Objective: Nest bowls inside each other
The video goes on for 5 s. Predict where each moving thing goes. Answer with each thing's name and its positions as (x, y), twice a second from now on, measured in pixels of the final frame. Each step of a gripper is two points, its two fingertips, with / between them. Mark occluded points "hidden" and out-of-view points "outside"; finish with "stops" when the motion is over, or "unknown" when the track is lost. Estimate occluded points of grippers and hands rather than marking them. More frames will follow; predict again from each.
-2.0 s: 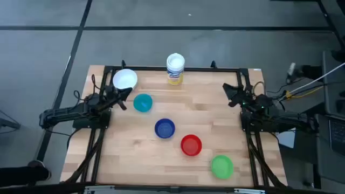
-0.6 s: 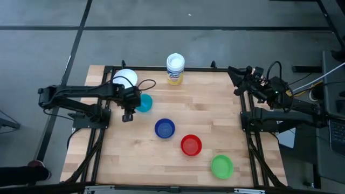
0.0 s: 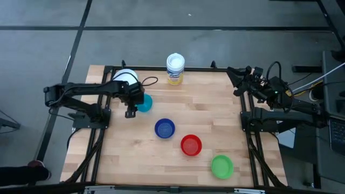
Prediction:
light blue bowl: (143, 103) (143, 103) (147, 96) (139, 90) (131, 84) (125, 80) stops
robot's left gripper: (138, 105)/(138, 110) (142, 108)/(141, 113) (148, 102)/(148, 102) (131, 78)/(131, 78) (130, 84)/(130, 84) (129, 86)/(129, 87) (136, 74)/(137, 78) (152, 102)/(152, 107) (163, 125)/(163, 130) (164, 137)/(163, 142) (165, 138)/(165, 143)
robot's right gripper: (227, 71)/(228, 68) (227, 70)/(228, 67) (227, 70)/(228, 68) (227, 70)/(228, 67) (227, 70)/(228, 68) (227, 70)/(228, 68) (227, 70)/(228, 68) (226, 71)/(227, 68) (222, 77)/(223, 74) (220, 81)/(220, 78) (220, 82)/(219, 78)

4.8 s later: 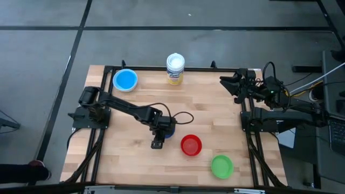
dark blue bowl: (164, 128) (166, 133) (168, 139) (169, 142) (169, 142) (169, 142) (169, 138) (164, 116) (144, 83) (131, 71) (130, 71)
robot's left gripper: (165, 137)/(164, 142) (168, 136)/(167, 140) (167, 141)/(167, 144) (166, 142)/(165, 147) (166, 127)/(166, 132) (168, 128)/(169, 133) (169, 131)/(169, 135) (168, 108)/(168, 108) (135, 73)/(135, 73) (122, 63)/(122, 63) (126, 67)/(126, 67)

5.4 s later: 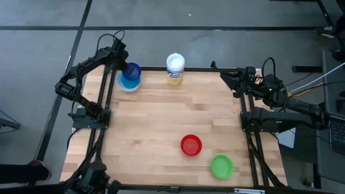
dark blue bowl: (132, 72) (129, 78) (131, 81) (131, 82) (131, 82) (132, 82) hidden (132, 82) stops
robot's left gripper: (125, 68)/(125, 68) (124, 74)/(124, 74) (126, 73)/(128, 74) (125, 68)/(129, 70) (126, 70)/(127, 71) (156, 69)/(156, 70) (176, 112)/(177, 116) (179, 115)/(181, 120) (178, 117)/(180, 122) stops
robot's right gripper: (220, 75)/(220, 73) (220, 76)/(220, 73) (220, 76)/(220, 73) (220, 76)/(220, 73) (220, 76)/(220, 73) (215, 76)/(215, 73) (205, 105)/(204, 103) (206, 136)/(206, 133) (198, 139)/(199, 137) (196, 139)/(198, 137) (194, 135)/(196, 133)

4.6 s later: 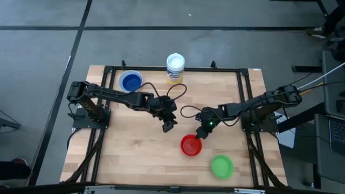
red bowl: (191, 145) (191, 145) (191, 145) (191, 145) (183, 134) (178, 119) (175, 115) (169, 113) (170, 115) (172, 117) (167, 108)
robot's left gripper: (176, 118)/(178, 123) (176, 116)/(178, 121) (177, 114)/(178, 118) (177, 113)/(178, 117) (178, 111)/(179, 115) (172, 98)/(172, 103) (166, 101)/(165, 105) (163, 106)/(161, 110) (164, 113)/(161, 116) (165, 118)/(162, 121) (157, 120)/(156, 120)
robot's right gripper: (195, 138)/(197, 136) (196, 135)/(199, 133) (199, 136)/(201, 134) (194, 141)/(197, 138) (188, 130)/(188, 130) (185, 113)/(185, 113) (178, 113)/(178, 113) (171, 110)/(171, 110) (172, 111)/(172, 111) (173, 112)/(173, 112) (172, 109)/(172, 109)

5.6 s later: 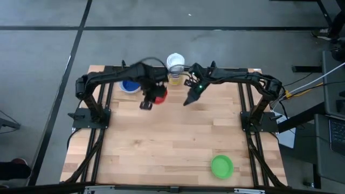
red bowl: (158, 95) (148, 51) (136, 68) (127, 81) stops
robot's left gripper: (154, 102)/(154, 102) (151, 59)/(151, 59) (141, 74)/(141, 74) (132, 88)/(132, 88) (134, 88)/(134, 88) (134, 89)/(134, 89) (133, 87)/(134, 89) (143, 81)/(144, 84) (164, 97)/(165, 101) (168, 101)/(169, 104) (170, 103)/(171, 106)
robot's right gripper: (184, 106)/(185, 104) (190, 121)/(191, 119) (182, 119)/(184, 117) (177, 114)/(177, 113) (174, 111)/(175, 111) (174, 111)/(174, 111) (173, 110)/(174, 110) (173, 111)/(173, 111) (190, 139)/(190, 137) (222, 144)/(222, 138) (220, 154)/(221, 150)

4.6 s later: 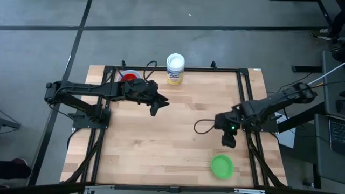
green bowl: (222, 167) (222, 167) (222, 167) (222, 167) (222, 168) (214, 158) (190, 131) (180, 126) (171, 121) (167, 118) (167, 117)
robot's left gripper: (168, 100)/(170, 104) (171, 103)/(172, 107) (173, 105)/(174, 109) (173, 106)/(174, 109) (173, 105)/(174, 109) (173, 105)/(174, 109) (169, 102)/(168, 104) (163, 112)/(162, 113) (164, 113)/(162, 116) (162, 116)/(159, 119) (162, 119)/(160, 121)
robot's right gripper: (224, 146)/(224, 140) (221, 154)/(222, 150) (222, 155)/(223, 151) (219, 156)/(221, 152) (222, 159)/(223, 155) (215, 154)/(215, 154) (191, 131)/(191, 131) (170, 128)/(170, 128) (166, 117)/(166, 117) (167, 117)/(167, 117) (165, 115)/(165, 115)

